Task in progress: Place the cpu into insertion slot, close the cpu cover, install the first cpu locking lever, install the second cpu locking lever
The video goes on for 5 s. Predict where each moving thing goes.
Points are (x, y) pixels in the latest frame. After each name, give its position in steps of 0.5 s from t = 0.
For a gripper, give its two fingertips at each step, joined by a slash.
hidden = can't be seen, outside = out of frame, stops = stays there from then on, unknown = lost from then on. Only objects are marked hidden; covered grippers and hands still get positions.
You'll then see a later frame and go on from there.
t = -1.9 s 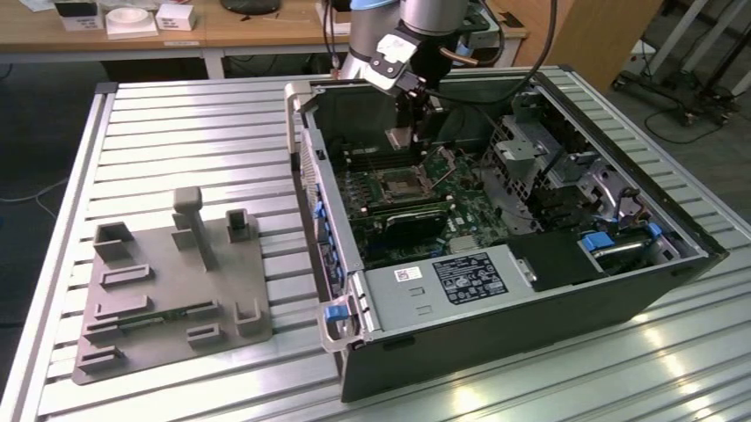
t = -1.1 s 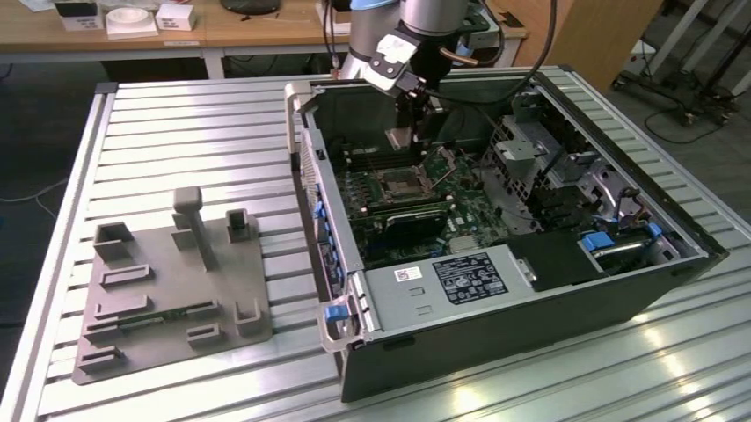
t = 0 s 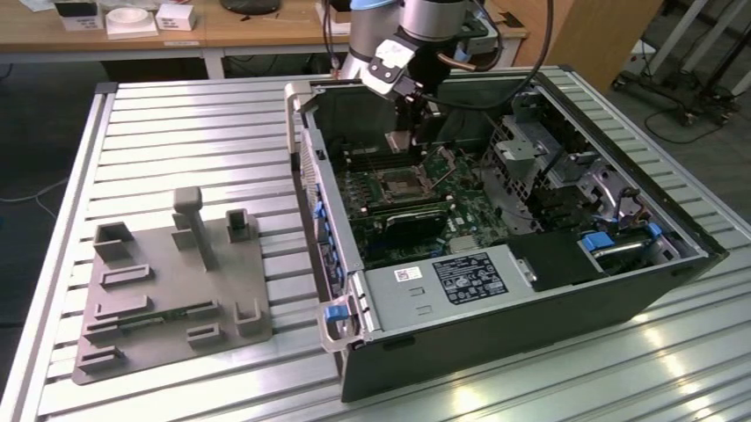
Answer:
square silver CPU chip: (402, 141) (402, 141) (402, 144) (401, 149) (402, 150) (403, 152) (404, 153) stops
gripper: (414, 158)/(404, 139) (414, 158)/(404, 139) (413, 161)/(403, 142) (411, 165)/(402, 146) (412, 167)/(402, 148) (414, 169)/(404, 150) stops

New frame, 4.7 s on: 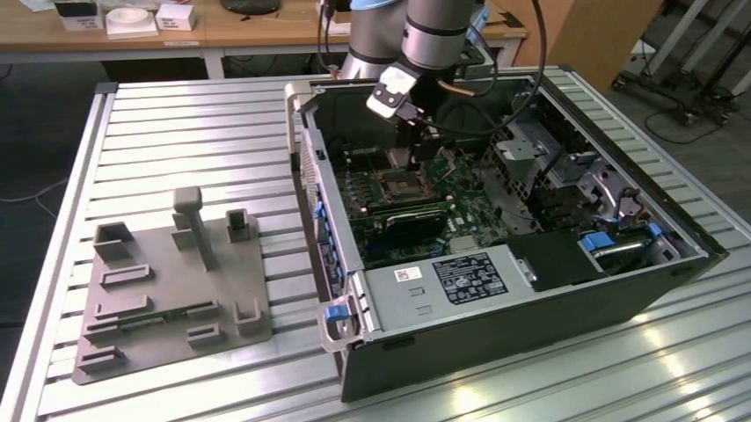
square silver CPU chip: (404, 157) (404, 160) (404, 163) (404, 166) (405, 169) (406, 172) (406, 174) stops
gripper: (413, 173)/(403, 154) (412, 175)/(403, 156) (413, 178)/(403, 159) (412, 182)/(403, 163) (412, 185)/(403, 166) (412, 188)/(403, 170) (412, 190)/(403, 172) stops

